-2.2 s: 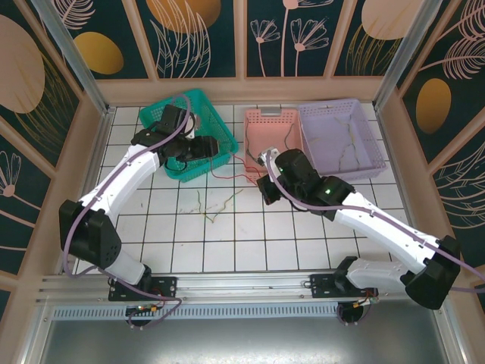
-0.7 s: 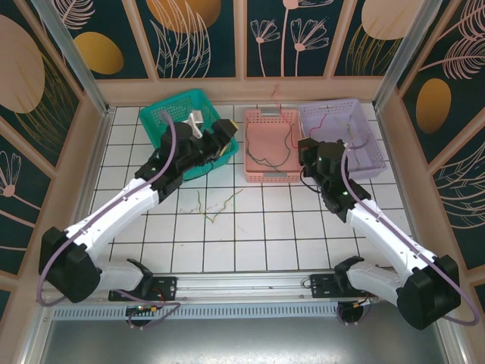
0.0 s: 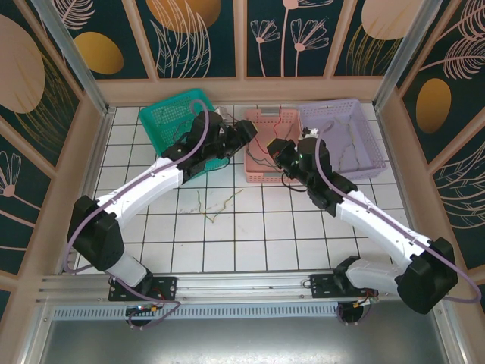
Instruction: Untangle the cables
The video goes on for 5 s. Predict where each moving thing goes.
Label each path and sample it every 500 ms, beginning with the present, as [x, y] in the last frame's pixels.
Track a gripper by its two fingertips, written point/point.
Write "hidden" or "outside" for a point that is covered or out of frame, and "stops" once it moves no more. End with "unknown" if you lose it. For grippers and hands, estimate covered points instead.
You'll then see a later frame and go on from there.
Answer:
red cable: [264, 141] [261, 157] [253, 147] [236, 125] [236, 127] [230, 138] [228, 137] [208, 123] [207, 133] [207, 142] [207, 149]
robot's left gripper: [242, 140]/[254, 130] [243, 142]/[243, 142] [237, 128]/[237, 128] [246, 134]/[246, 134] [246, 137]/[246, 137] [221, 116]/[221, 116] [221, 112]/[221, 112] [188, 93]/[188, 93] [182, 101]/[182, 101] [190, 116]/[190, 116] [180, 130]/[194, 123]
robot's right gripper: [270, 143]/[270, 143] [274, 158]/[274, 158] [295, 125]/[307, 131] [275, 162]/[289, 144] [273, 158]/[273, 157] [246, 189]/[246, 188] [241, 192]/[243, 191] [267, 156]/[276, 152] [270, 157]/[279, 155] stops

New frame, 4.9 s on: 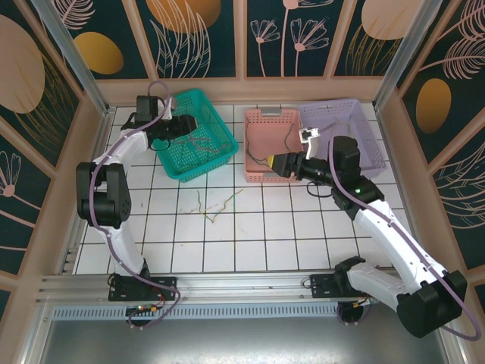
yellow cable: [216, 208] [216, 208] [216, 208] [216, 208] [216, 208] [216, 206] [217, 193] [219, 178] [236, 150] [268, 124] [313, 111]
robot's left gripper: [183, 129]/[194, 124] [170, 125]/[186, 115] [171, 131]/[182, 123] [180, 164]/[193, 157] [174, 181]/[185, 173] [173, 181]/[183, 174] [179, 177]/[193, 166] [198, 157]/[201, 154] [196, 161]/[196, 161] [198, 160]/[198, 160] [198, 155]/[202, 141]
robot's right gripper: [269, 158]/[278, 157] [265, 161]/[276, 160] [249, 173]/[259, 174] [230, 188]/[242, 192] [224, 201]/[235, 207] [227, 202]/[227, 202] [230, 172]/[231, 172] [232, 159]/[233, 159] [265, 121]/[265, 121] [271, 125]/[271, 125] [351, 98]/[351, 98]

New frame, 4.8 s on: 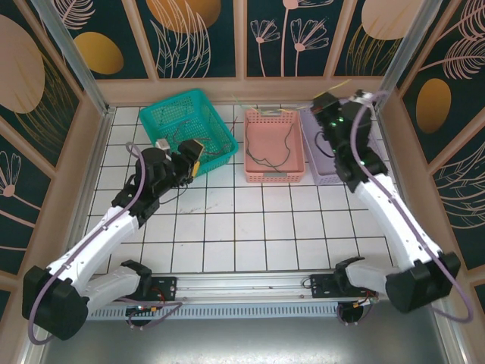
yellow cable: [292, 107] [336, 125] [332, 150] [331, 158] [332, 157] [332, 155] [332, 155] [332, 154] [332, 153] [332, 152] [334, 148]
robot's left gripper: [198, 161]/[202, 146] [200, 147]/[206, 134] [208, 124]/[216, 115] [195, 119]/[216, 108] [132, 177]/[161, 170] [128, 180]/[155, 173] [125, 176]/[151, 169] [123, 172]/[150, 164] stops
robot's right gripper: [320, 95]/[320, 95] [373, 132]/[373, 132] [356, 143]/[355, 160] [354, 107]/[370, 131] [338, 177]/[364, 186] [342, 166]/[366, 173] [334, 164]/[359, 167] [338, 162]/[363, 167] [344, 156]/[368, 163] [321, 158]/[345, 160] [328, 151]/[352, 155]

